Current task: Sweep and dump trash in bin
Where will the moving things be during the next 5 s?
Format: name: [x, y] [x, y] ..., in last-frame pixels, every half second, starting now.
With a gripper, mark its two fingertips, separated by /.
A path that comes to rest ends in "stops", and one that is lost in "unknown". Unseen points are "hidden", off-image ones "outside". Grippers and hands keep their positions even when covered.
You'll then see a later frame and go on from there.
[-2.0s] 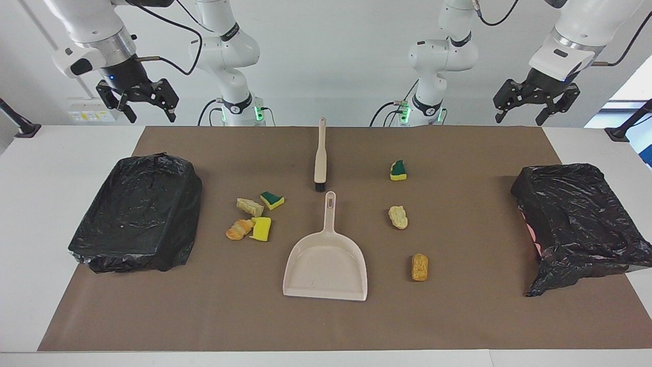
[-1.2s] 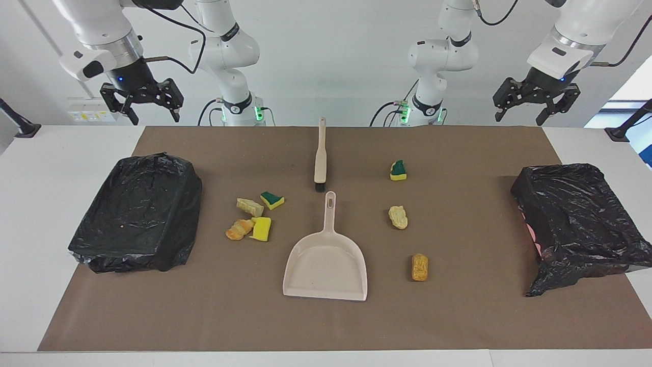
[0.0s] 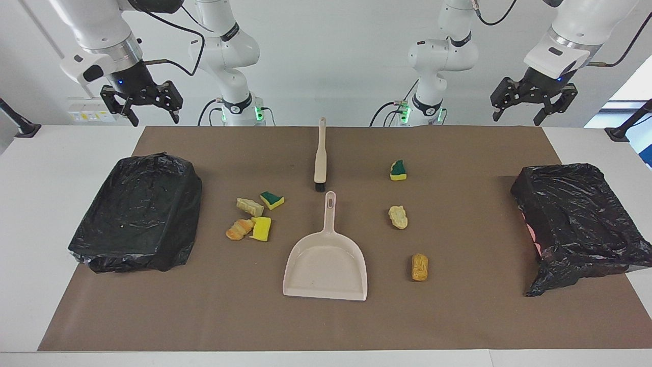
beige hand brush: [321, 157] [321, 157] [321, 157] [321, 157] [321, 157] [321, 157] [321, 157] [323, 157] [329, 155] [356, 150] [388, 141]
robot's left gripper: [498, 119]/[536, 122] [486, 121]/[524, 126] [418, 124]/[452, 131] [360, 129]/[389, 135] [327, 133]/[353, 137] [314, 132]/[337, 136] [313, 132]/[336, 135] [315, 132]/[330, 134] [321, 132]/[328, 133] [350, 121]/[357, 120] [367, 116]/[373, 112]
robot's right gripper: [138, 124]/[176, 121] [138, 124]/[176, 121] [138, 124]/[176, 121] [138, 124]/[176, 121] [139, 124]/[176, 121] [139, 122]/[176, 119] [144, 120]/[180, 117] [150, 123]/[185, 120] [153, 123]/[188, 122] [173, 132]/[209, 132] [208, 159]/[243, 161]

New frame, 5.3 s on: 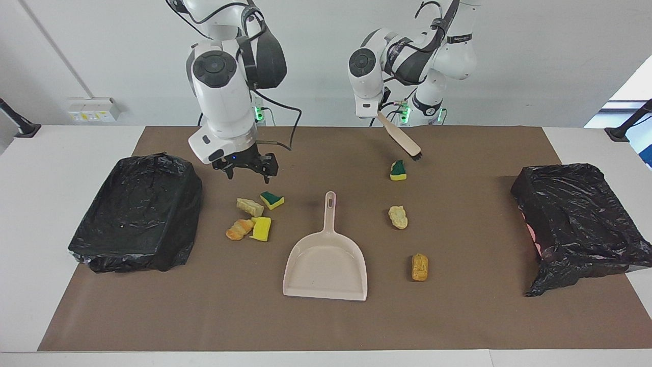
beige hand brush: [399, 137] [392, 139] [394, 161] [403, 185] [420, 193] [431, 194] [429, 191] [422, 191] [417, 196] [403, 196] [370, 186]
pale pink dustpan: [326, 258] [326, 258] [326, 258] [326, 258] [323, 258] [325, 258] [325, 253] [322, 234] [325, 214] [332, 210] [334, 209]
green and yellow sponge piece: [398, 170] [398, 170] [396, 179] [399, 199] [406, 206] [409, 207] [409, 207] [407, 207] [403, 208] [388, 205] [354, 199]
small croissant with pale underside: [398, 217] [398, 217] [398, 217] [398, 220] [397, 223] [397, 223] [397, 223] [397, 223] [395, 223] [385, 222] [352, 221]
robot's left gripper: [372, 115]/[377, 110] [364, 126]/[368, 120] [365, 153]/[367, 148] [374, 180]/[375, 174] [387, 177]/[391, 172] [407, 174]/[413, 170] [415, 165]/[422, 162] [406, 163]/[413, 161] [405, 169]/[412, 168] [401, 169]/[408, 169] [365, 156]/[372, 157]
robot's right gripper: [233, 176]/[266, 180] [267, 192]/[298, 198] [303, 209]/[331, 216] [313, 204]/[341, 210] [314, 206]/[336, 209] [320, 209]/[330, 210] [310, 207]/[321, 205] [278, 193]/[286, 187] [273, 192]/[278, 184] [285, 191]/[289, 183] [288, 186]/[293, 179]

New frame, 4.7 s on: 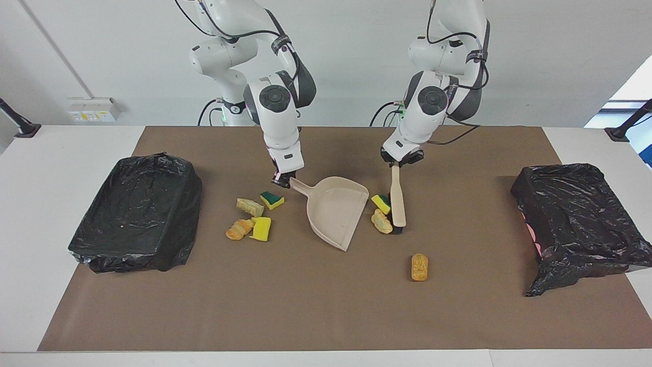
beige hand brush: [397, 196] [357, 181] [371, 195] [424, 234] [451, 256] [420, 237] [387, 216] [371, 200] [391, 194] [369, 172] [352, 148]
pale pink dustpan: [333, 209] [334, 209] [334, 209] [334, 209] [334, 209] [334, 209] [334, 209] [333, 210] [328, 214] [308, 219] [276, 225]
green and yellow sponge piece: [382, 204] [341, 197] [334, 197] [334, 197] [334, 197] [334, 197] [334, 197] [332, 197] [329, 200] [312, 205] [283, 211]
small croissant with pale underside: [381, 221] [339, 220] [337, 220] [337, 220] [337, 220] [337, 220] [336, 220] [329, 219] [323, 223] [301, 228] [268, 234]
golden oblong bread roll: [420, 267] [420, 267] [420, 267] [420, 267] [416, 264] [394, 248] [365, 224] [348, 207] [344, 211] [325, 220] [295, 227]
robot's left gripper: [390, 166]/[397, 166] [356, 152]/[363, 154] [372, 163]/[380, 164] [429, 201]/[437, 203] [461, 221]/[470, 224] [439, 209]/[446, 213] [399, 184]/[406, 188] [387, 170]/[394, 174] [390, 162]/[398, 163] [363, 141]/[371, 141] [344, 121]/[351, 120]
robot's right gripper: [287, 187]/[292, 180] [288, 186]/[293, 179] [288, 186]/[293, 179] [288, 186]/[293, 178] [288, 186]/[293, 178] [288, 186]/[293, 178] [288, 186]/[293, 178] [288, 186]/[293, 178] [285, 186]/[290, 179] [263, 184]/[270, 177] [237, 184]/[246, 177]

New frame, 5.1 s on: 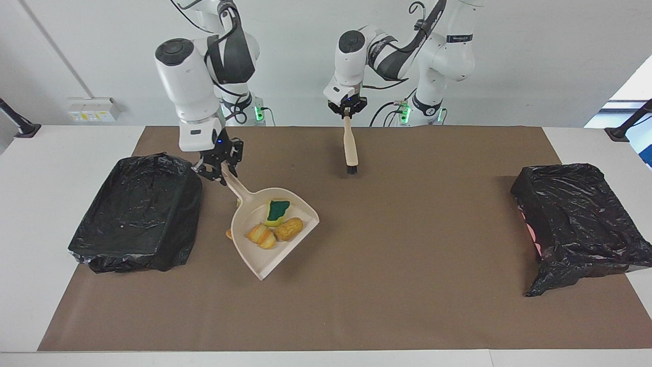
pale pink dustpan: [269, 226] [200, 221] [142, 208] [111, 194] [107, 185] [104, 178] [85, 178] [85, 175] [123, 168] [175, 177] [236, 198]
green and yellow sponge piece: [277, 212] [211, 207] [155, 195] [125, 182] [122, 174] [127, 170] [117, 175] [124, 191] stops
small croissant with pale underside: [261, 236] [195, 232] [136, 219] [107, 204] [122, 196] [154, 190] [153, 185] [152, 185] hidden [152, 185] [152, 185]
golden oblong bread roll: [288, 228] [223, 221] [167, 208] [137, 193] [145, 184] [170, 182] stops
robot's left gripper: [342, 117]/[349, 117] [336, 114]/[342, 113] [335, 114]/[342, 114] [336, 115]/[342, 114] [335, 115]/[343, 114] [330, 117]/[349, 116] [343, 151]/[370, 153] [400, 167]/[434, 169] [476, 144]/[515, 146] [486, 113]/[525, 115] [502, 108]/[540, 110]
robot's right gripper: [223, 184]/[233, 177] [151, 182]/[162, 175] [88, 166]/[100, 159] [51, 151]/[63, 144] [45, 147]/[55, 140] [44, 148]/[51, 140] [23, 148]/[27, 139] [26, 148]/[29, 138] [45, 114]/[53, 105] [132, 123]/[142, 116] [200, 141]/[211, 137]

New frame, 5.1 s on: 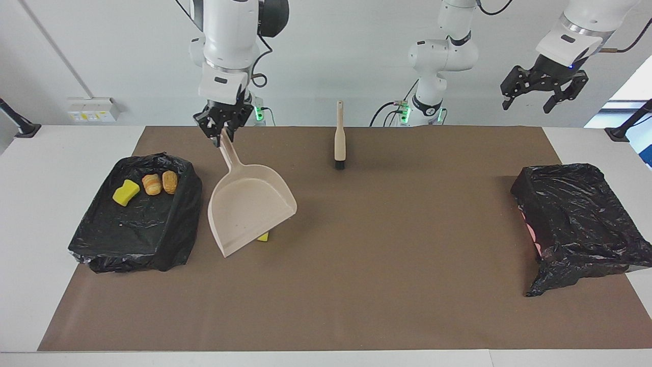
pale pink dustpan: [249, 202] [317, 227] [344, 244] [350, 250] [354, 254] stops
robot's left gripper: [507, 107]/[545, 110] [506, 107]/[544, 111] [506, 106]/[543, 111] [509, 106]/[546, 111] [512, 107]/[551, 112] [514, 107]/[553, 112] [513, 114]/[553, 118] [512, 115]/[552, 120] [467, 154]/[506, 159] [400, 182]/[434, 186] [346, 205]/[377, 208]
robot's right gripper: [216, 144]/[228, 140] [300, 171]/[311, 169] [332, 193]/[344, 192] [340, 200]/[351, 199] [348, 205]/[358, 205] [348, 207]/[360, 207] [335, 174]/[365, 174] [337, 134]/[365, 134] [333, 118]/[357, 117] [332, 116]/[354, 115] [330, 114]/[348, 114]

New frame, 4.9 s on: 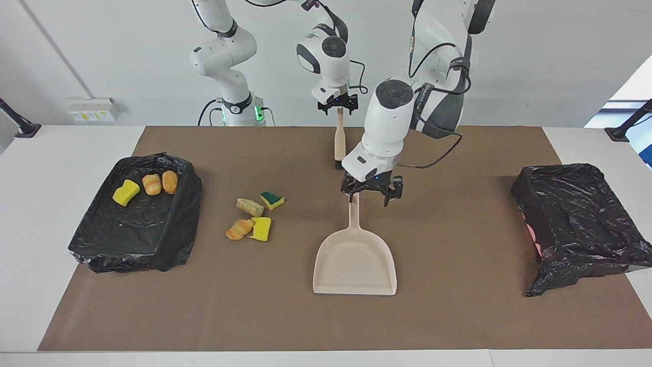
beige hand brush: [340, 138] [340, 138] [340, 138] [325, 141] [287, 158] [247, 178] [231, 191] [245, 191] [275, 183] [305, 175] [296, 173]
pale pink dustpan: [354, 255] [354, 255] [354, 255] [353, 256] [355, 254] [352, 243] [344, 223] [337, 207] [335, 201] [336, 200] [343, 203]
green and yellow sponge piece: [272, 200] [272, 200] [272, 200] [272, 200] [272, 200] [272, 200] [272, 200] [277, 199] [301, 197] [336, 195] [344, 197]
pale bread piece: [250, 207] [250, 207] [250, 207] [250, 207] [250, 207] [250, 207] [250, 207] [260, 206] [287, 203] [318, 198] [311, 204]
small golden croissant: [239, 229] [239, 229] [239, 229] [239, 229] [239, 229] [239, 229] [239, 229] [245, 228] [252, 227] stops
yellow sponge piece: [261, 228] [261, 228] [261, 228] [261, 228] [261, 228] [261, 228] [261, 228] [264, 230] [269, 233] stops
robot's left gripper: [352, 201]/[384, 204] [341, 211]/[370, 214] [341, 211]/[368, 213] [349, 213]/[359, 214] [364, 213]/[374, 216] [384, 203]/[391, 209] [383, 195]/[388, 203] [373, 182]/[376, 189] [373, 180]/[376, 186] [375, 180]/[378, 187] [382, 183]/[386, 190]
robot's right gripper: [328, 114]/[350, 114] [333, 117]/[347, 117] [338, 119]/[344, 119] [326, 118]/[333, 119] [288, 129]/[295, 130] [239, 151]/[247, 151] [226, 164]/[234, 164] [239, 163]/[246, 163] [276, 158]/[283, 158] [309, 146]/[315, 146] [288, 144]/[295, 143]

